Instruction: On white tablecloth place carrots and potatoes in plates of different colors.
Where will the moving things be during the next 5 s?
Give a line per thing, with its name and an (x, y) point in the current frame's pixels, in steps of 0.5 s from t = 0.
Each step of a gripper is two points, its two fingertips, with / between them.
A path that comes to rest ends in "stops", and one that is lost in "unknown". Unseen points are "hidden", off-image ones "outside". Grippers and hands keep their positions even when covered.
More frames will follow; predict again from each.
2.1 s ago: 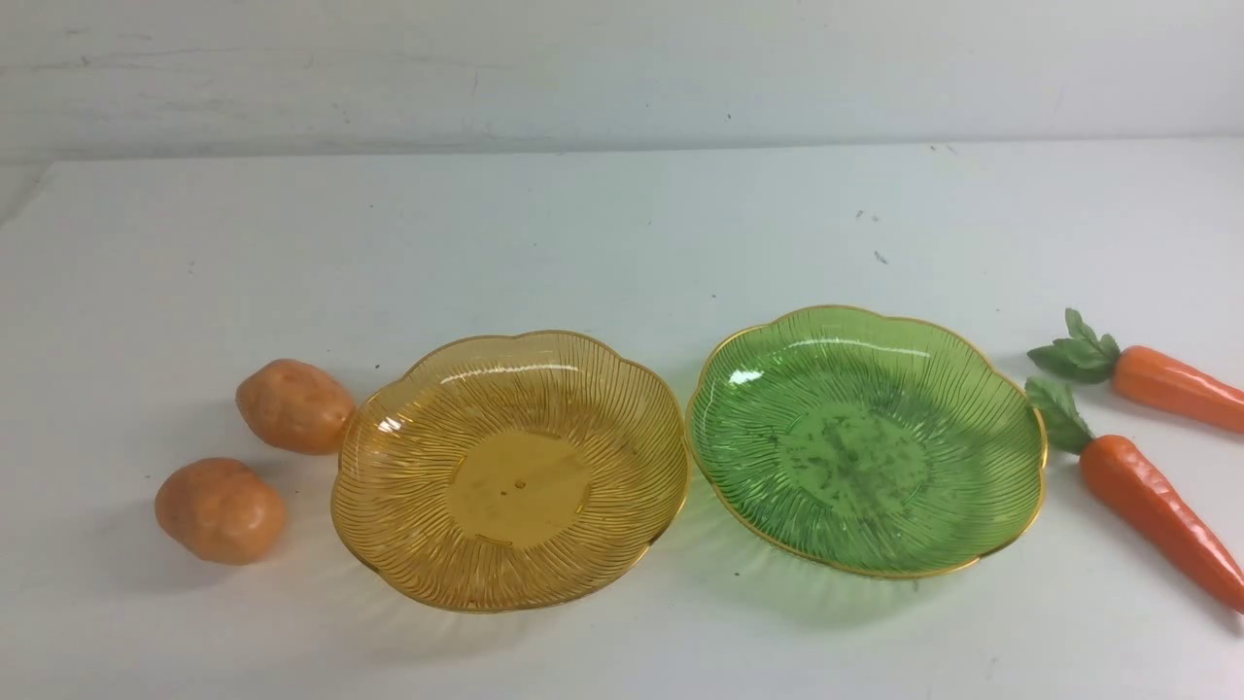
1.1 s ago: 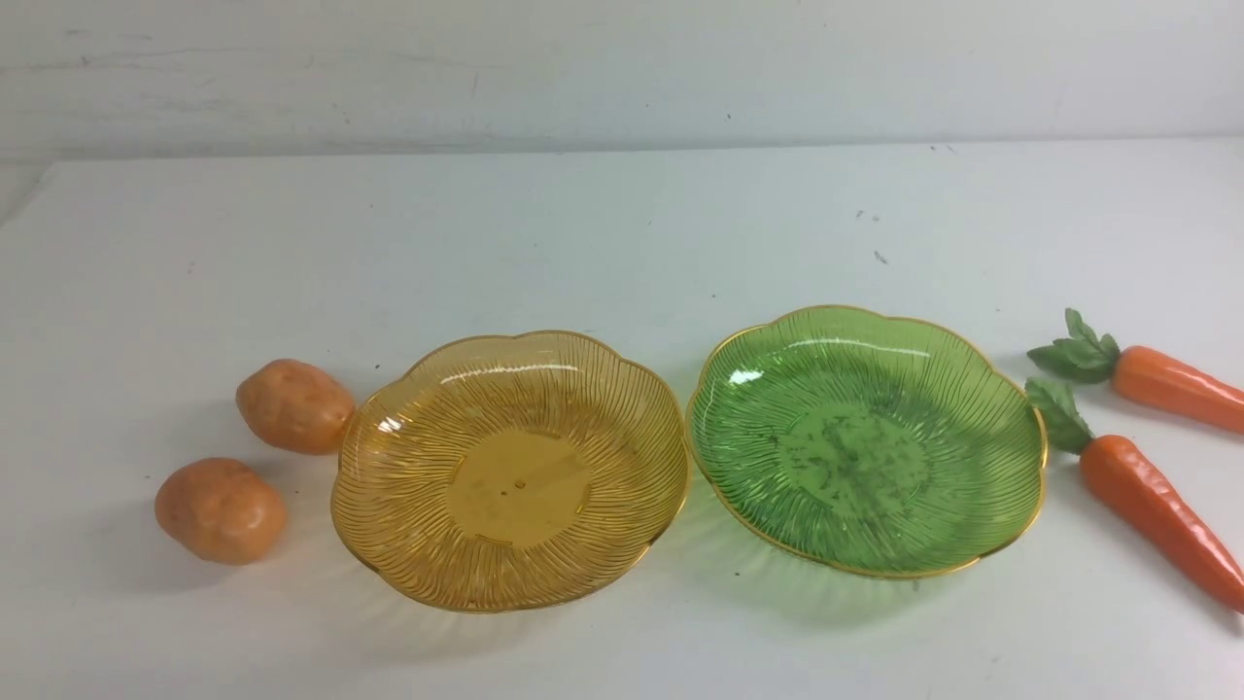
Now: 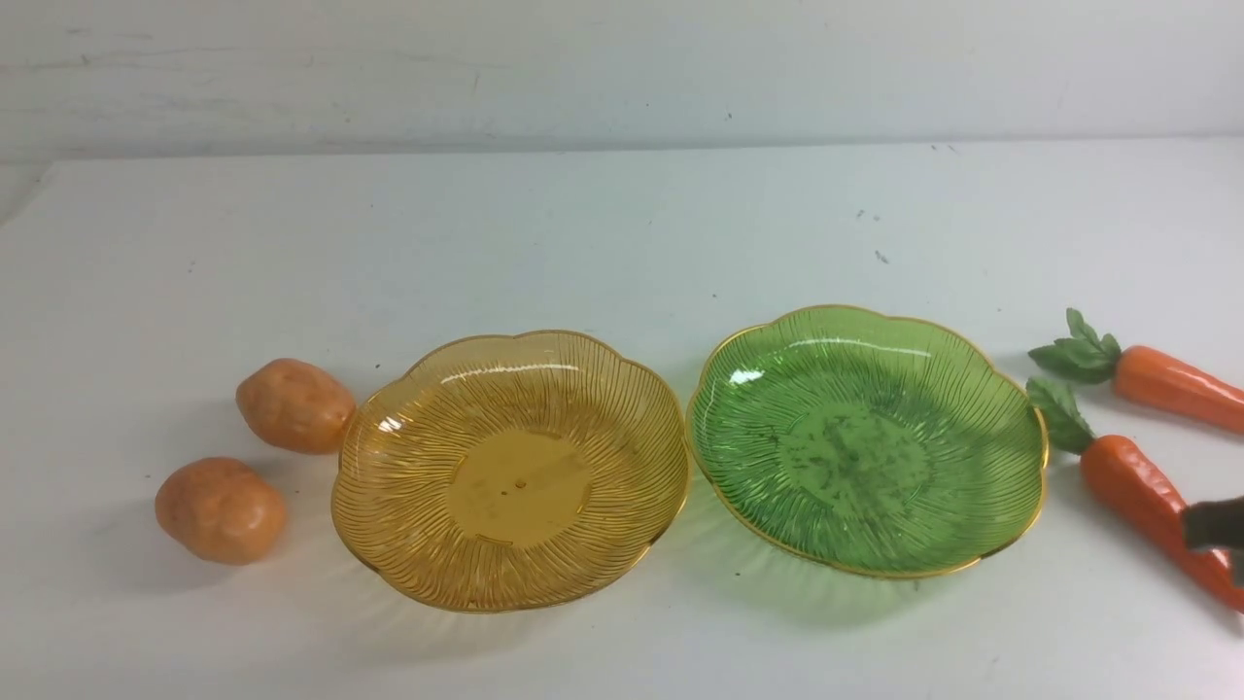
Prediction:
orange carrot with green leaves: (1143, 498) (1143, 498) (1149, 504) (989, 268) (851, 396) (795, 447) stops
orange carrot with green leaves: (1155, 379) (1155, 379) (1155, 379) (1155, 379) (1155, 379) (1155, 379) (1155, 384) (1100, 344) (965, 272) (861, 424) (861, 426)
robot's left gripper: outside outside outside outside outside outside outside outside outside outside (134, 452)/(134, 452)
robot's right gripper: (1194, 497)/outside (1133, 559)/(1199, 541) (1152, 383)/(1196, 379) (823, 413)/(875, 399) (974, 331)/(1028, 317) (1182, 336)/(1200, 334) (1127, 428)/(1205, 386) (1105, 316)/(1148, 312) (826, 401)/(871, 392) (1003, 299)/(1024, 294) (1218, 486)/(1218, 486)

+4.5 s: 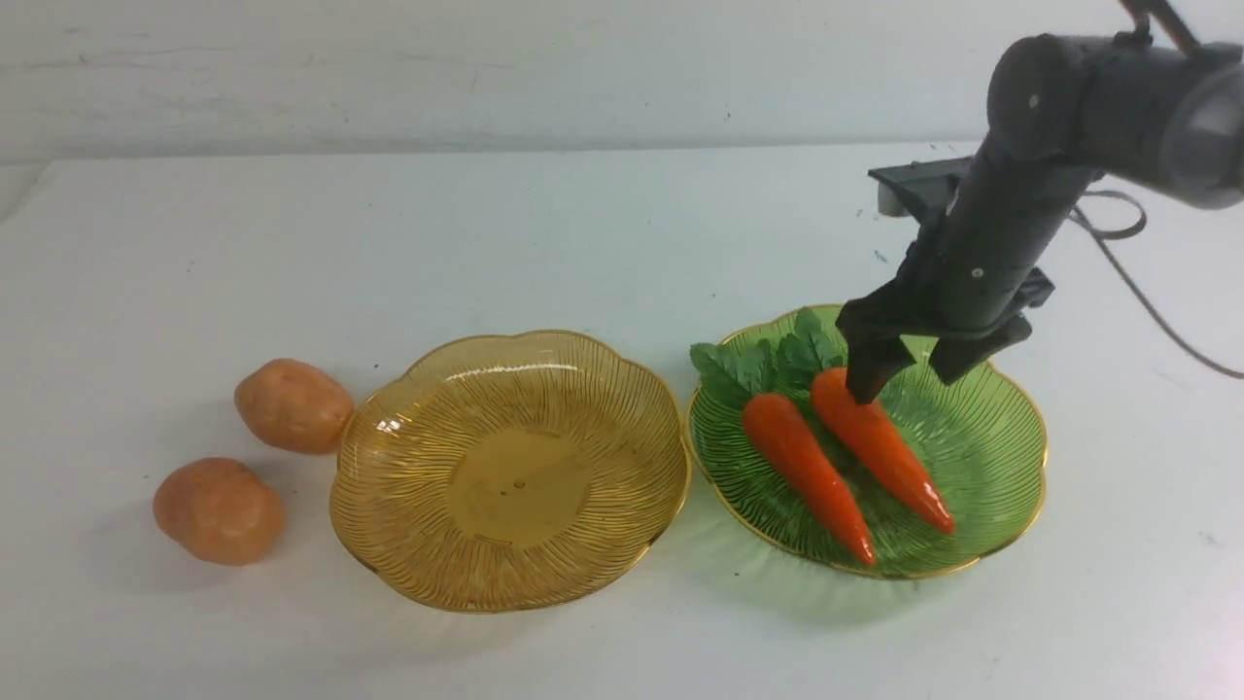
brown potato: (222, 509) (222, 509) (222, 509) (222, 509) (222, 509) (219, 509) (213, 509) (185, 523) (370, 437) (474, 480) (505, 476)
robot's left gripper: outside (134, 452)/(134, 452) (133, 547)/(134, 547) (133, 559)/(165, 554) (90, 521)/(210, 486) (136, 515)/(239, 461) (186, 559)/(269, 512) (134, 493)/(211, 468) (467, 451)/(535, 441) (458, 482)/(549, 467) (330, 343)/(402, 337)
robot's right gripper: (1003, 299)/(1024, 294) (1218, 486)/(1218, 486) (1226, 495)/(1226, 495) (1219, 496)/(1219, 496) (1218, 492)/(1218, 492) (1217, 492)/(1217, 492) (1217, 492)/(1217, 492) stops

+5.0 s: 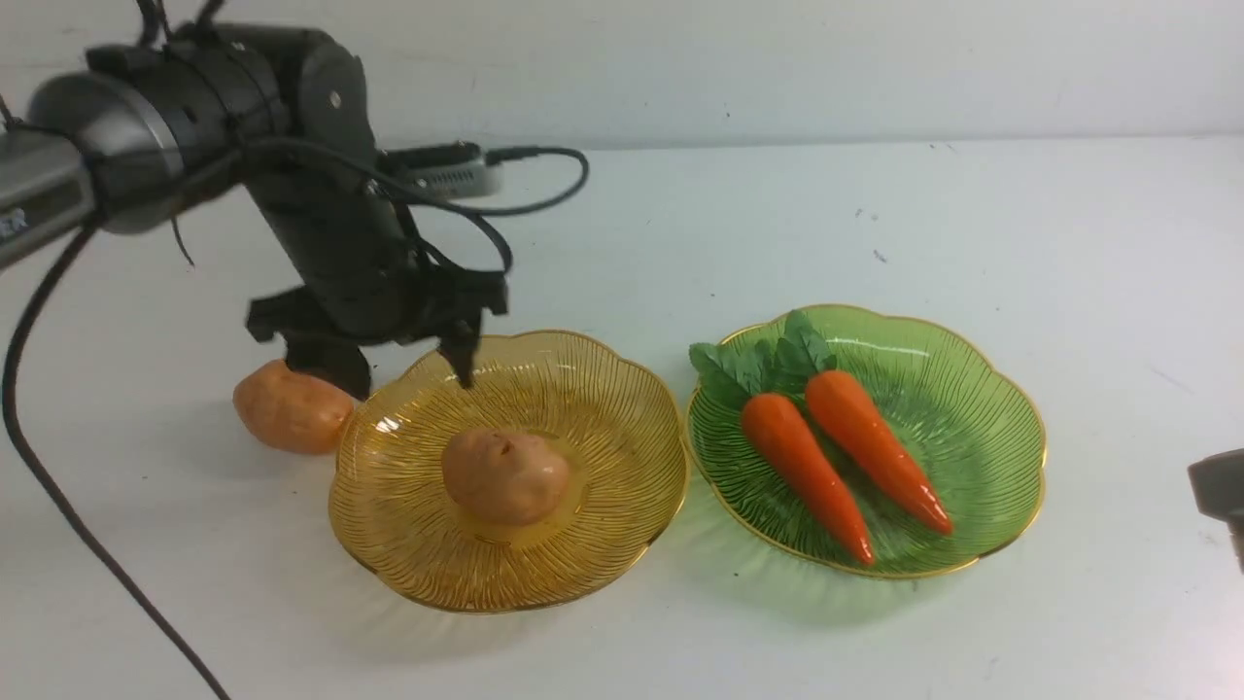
brown potato: (505, 476) (519, 418) (527, 429) (524, 427) (527, 428) (518, 420) stops
brown potato: (295, 406) (295, 406) (295, 406) (288, 408) (274, 387) (306, 360) (438, 492) (422, 509) (438, 498) stops
robot's left gripper: (330, 343)/(402, 337) (194, 397)/(195, 396) (226, 404)/(286, 376) (262, 435)/(345, 380) (267, 413)/(320, 389) (337, 431)/(403, 428) (416, 523)/(496, 542) (410, 466)/(497, 496) (458, 402)/(459, 402) stops
robot's right gripper: (1208, 489)/(1208, 489) (1197, 539)/(1197, 539) (1191, 531)/(1191, 531) (1190, 527)/(1190, 527) (1189, 528)/(1189, 528) (1186, 525)/(1186, 525) (1182, 524)/(1182, 524) outside outside outside outside

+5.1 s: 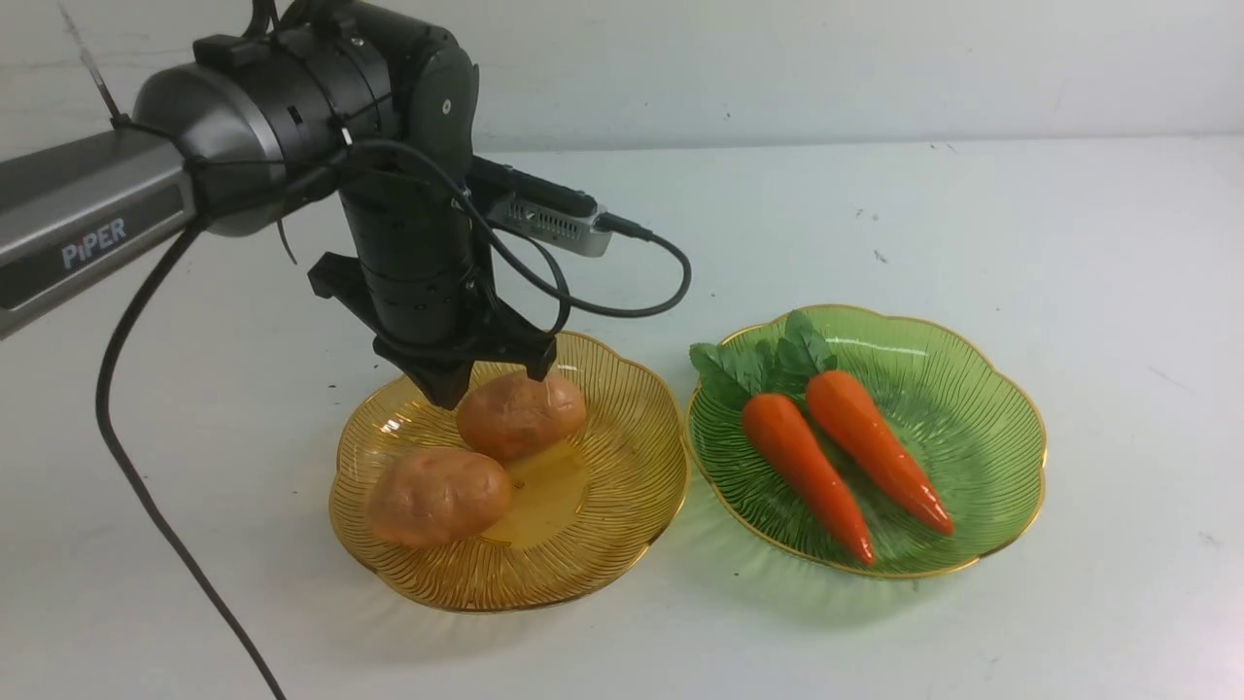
robot's left gripper: (458, 401)/(458, 401) (457, 401)/(457, 401) (413, 285)/(413, 285) (72, 303)/(72, 303) (88, 383)/(88, 383) (117, 618)/(117, 619) outside stops

